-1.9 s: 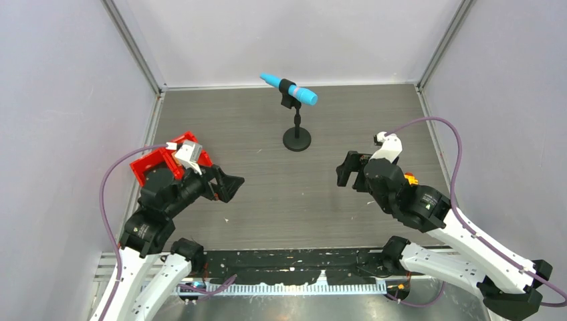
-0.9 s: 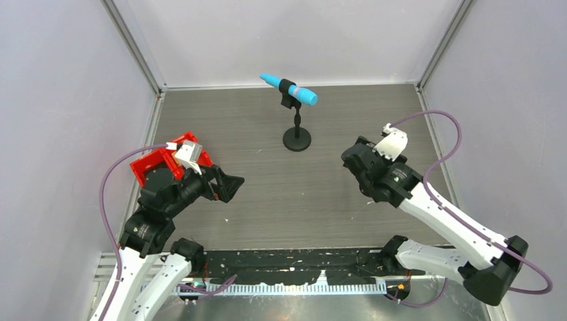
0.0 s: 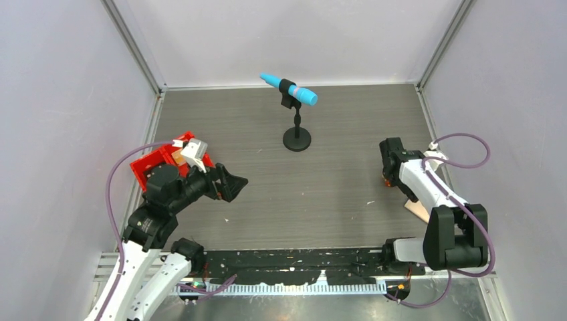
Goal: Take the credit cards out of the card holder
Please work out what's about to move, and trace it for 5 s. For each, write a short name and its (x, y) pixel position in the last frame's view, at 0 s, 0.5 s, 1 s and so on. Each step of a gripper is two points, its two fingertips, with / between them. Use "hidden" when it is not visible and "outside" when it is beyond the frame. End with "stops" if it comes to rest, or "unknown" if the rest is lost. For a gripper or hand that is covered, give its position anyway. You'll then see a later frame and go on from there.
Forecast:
beige card holder: (422, 209) (422, 209) (422, 209) (423, 209) (428, 206) hidden hidden hidden hidden (304, 214) (304, 214)
robot's left gripper: (227, 171)/(248, 178) (227, 172)/(249, 179) (226, 171)/(248, 178) (226, 171)/(248, 177) (225, 171)/(247, 177) (225, 171)/(247, 177) (222, 174)/(245, 178) (224, 186)/(245, 187) (236, 200)/(254, 199) (253, 204)/(269, 204) (273, 210)/(285, 211)
robot's right gripper: (411, 184)/(424, 198) (412, 194)/(423, 207) (406, 196)/(417, 208) (411, 200)/(417, 207) (425, 203)/(425, 203) (440, 183)/(441, 184) (385, 154)/(386, 154) (307, 209)/(308, 209) (291, 232)/(300, 222) (309, 220)/(323, 220) (313, 218)/(323, 222)

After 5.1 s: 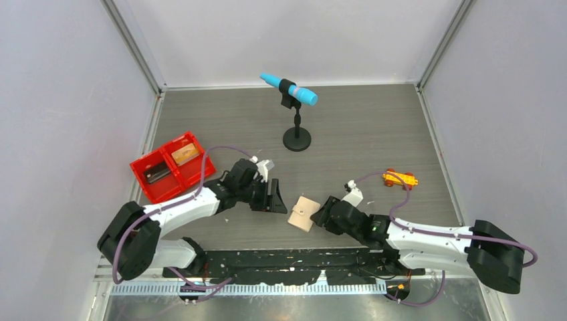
robot's left gripper: (275, 210)/(287, 211) (284, 215)/(292, 215) (287, 214)/(297, 216) (291, 209)/(302, 212) (291, 213)/(302, 215) (295, 213)/(300, 215) (296, 212)/(297, 212) (293, 212)/(294, 212) (294, 211)/(295, 211) (295, 211)/(295, 211) (288, 210)/(288, 210)
robot's right gripper: (312, 217)/(322, 221) (310, 215)/(315, 217) (315, 212)/(316, 212) (311, 214)/(312, 214) (309, 214)/(310, 214) (309, 214)/(310, 215) (312, 214)/(312, 214) (315, 213)/(322, 214) (304, 215)/(325, 216) (299, 215)/(320, 216) (306, 212)/(325, 214)

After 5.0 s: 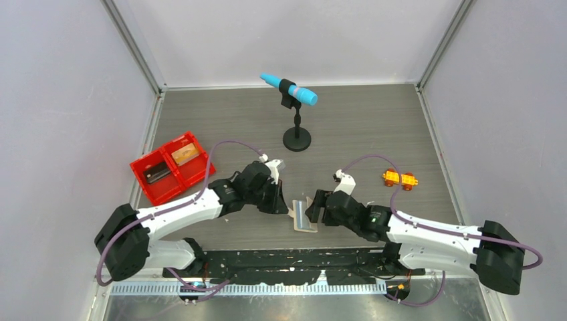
robot's right gripper: (307, 212)/(325, 213) (321, 212)/(338, 214) (320, 204)/(333, 205) (303, 206)/(317, 206) (300, 210)/(313, 210) (305, 212)/(317, 212) (319, 210)/(331, 210) (301, 205)/(312, 205) (298, 213)/(308, 213) (301, 212)/(310, 212) (304, 213)/(314, 213)

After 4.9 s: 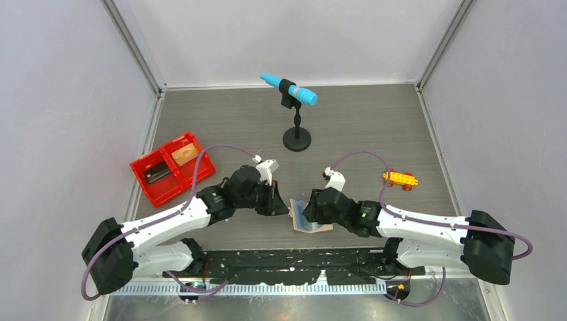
robot's left gripper: (287, 210)/(288, 210) (287, 210)/(288, 210) (283, 211)/(284, 211) (278, 211)/(283, 212) (286, 215)/(289, 215) (286, 217)/(289, 217) (294, 215)/(298, 215) (298, 213)/(303, 213) (301, 209)/(306, 209) (303, 209)/(309, 208) (306, 208)/(307, 208)
robot's right gripper: (304, 212)/(314, 213) (309, 212)/(320, 212) (319, 215)/(330, 215) (314, 209)/(322, 209) (306, 212)/(311, 211) (314, 212)/(321, 212) (321, 217)/(325, 217) stops

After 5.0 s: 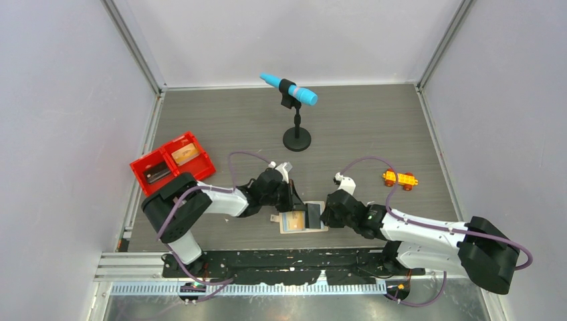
black credit card: (313, 216) (308, 216) (303, 215) (299, 213) (295, 210) (290, 207) (288, 205) (287, 205) (288, 197) (293, 194) (297, 192)
robot's left gripper: (306, 208)/(307, 208) (303, 208)/(303, 207) (297, 207)/(298, 206) (293, 205)/(294, 205) (289, 204)/(290, 204) (283, 198)/(283, 198) (279, 197)/(279, 197) (277, 199)/(277, 198) (268, 198)/(279, 194) (273, 198)/(282, 199) (280, 195)/(286, 196)
robot's right gripper: (321, 217)/(324, 217) (322, 217)/(325, 217) (322, 216)/(325, 217) (320, 213)/(326, 212) (311, 203)/(319, 200) (297, 209)/(308, 198) (286, 225)/(295, 207) (288, 209)/(288, 208) (299, 196)/(300, 196) (304, 193)/(305, 193) (305, 193)/(305, 193)

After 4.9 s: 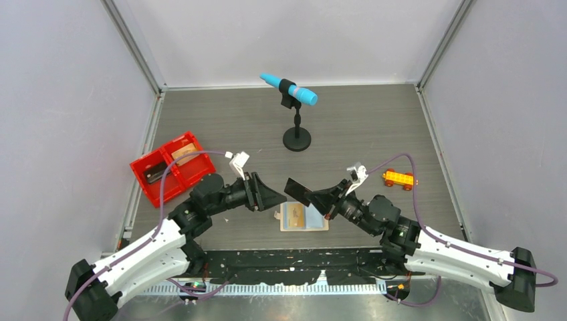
black credit card: (298, 192) (297, 196) (293, 206) (291, 212) (289, 215) (290, 196) (290, 187) (288, 204) (288, 221) (287, 223) (285, 225)
robot's left gripper: (279, 196)/(286, 197) (280, 193)/(285, 194) (286, 193)/(290, 195) (289, 211)/(291, 213) (289, 207)/(289, 208) (287, 184)/(288, 184) (287, 181)/(287, 181) (283, 191)/(288, 191) (278, 201)/(282, 205) (280, 211)/(283, 216) (282, 210)/(285, 215)
robot's right gripper: (305, 193)/(306, 193) (306, 194)/(306, 194) (301, 205)/(301, 204) (296, 213)/(296, 213) (295, 208)/(300, 197) (298, 193)/(303, 190) (293, 186)/(294, 185) (288, 198)/(288, 197) (292, 219)/(292, 219) (291, 223)/(291, 223) (290, 223)/(289, 223)

